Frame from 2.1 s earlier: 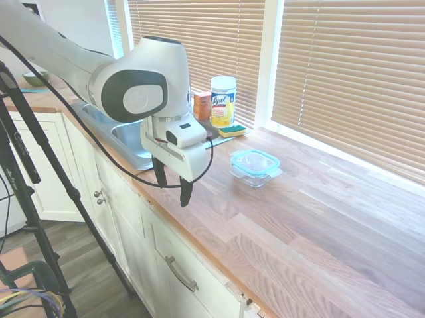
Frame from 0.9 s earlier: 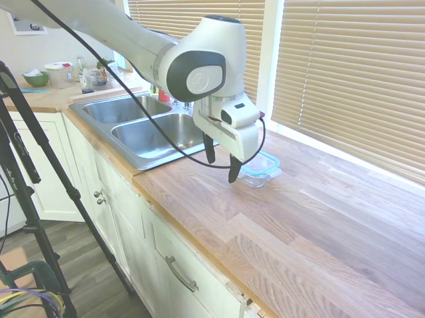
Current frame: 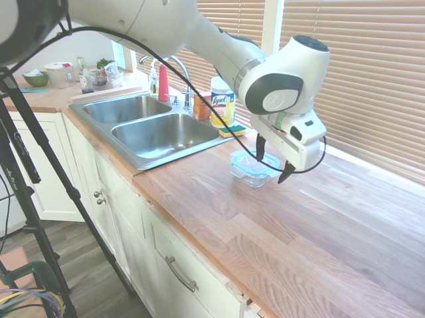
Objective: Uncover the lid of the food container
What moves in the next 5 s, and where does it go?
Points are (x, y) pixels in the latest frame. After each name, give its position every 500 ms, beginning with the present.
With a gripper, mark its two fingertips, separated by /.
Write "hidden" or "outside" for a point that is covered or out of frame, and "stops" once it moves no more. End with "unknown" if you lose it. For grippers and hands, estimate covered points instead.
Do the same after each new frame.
robot gripper: (259, 161)/(279, 183) (263, 160)/(284, 181) (270, 160)/(291, 182) (269, 159)/(289, 183) (265, 161)/(285, 184) (265, 165)/(282, 185) (266, 168)/(279, 183) (270, 166)/(278, 176) (276, 162)/(278, 165) (276, 164)/(279, 167) (271, 161)/(277, 172)

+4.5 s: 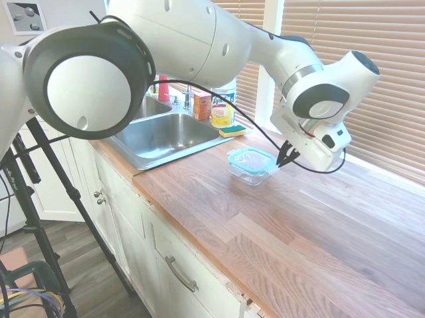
clear lid with teal rim: (252, 161) (252, 161) (252, 161) (252, 161) (252, 161) (252, 161) (252, 161) (250, 160) (251, 153) (245, 143) (237, 137)
robot gripper: (276, 164)/(279, 167) (271, 161)/(276, 172) (266, 158)/(274, 178) (261, 155)/(271, 182) (262, 153)/(271, 181) (265, 155)/(271, 178) (266, 159)/(270, 174) (267, 163)/(269, 170) (268, 148)/(270, 152) (257, 126)/(260, 130) (240, 114)/(244, 119)

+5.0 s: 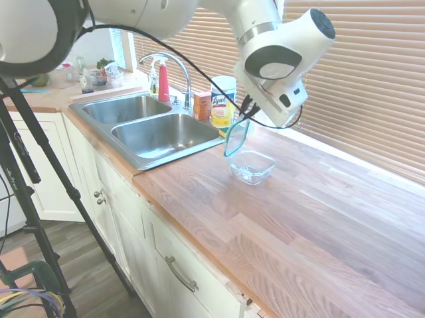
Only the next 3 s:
clear lid with teal rim: (237, 137) (219, 141) (201, 145) (190, 163) (193, 176) stops
robot gripper: (240, 114)/(244, 119) (216, 119)/(220, 123) (192, 123)/(197, 127) (167, 150)/(173, 153) (169, 168)/(175, 171) (169, 168)/(178, 172) (166, 154)/(183, 158)

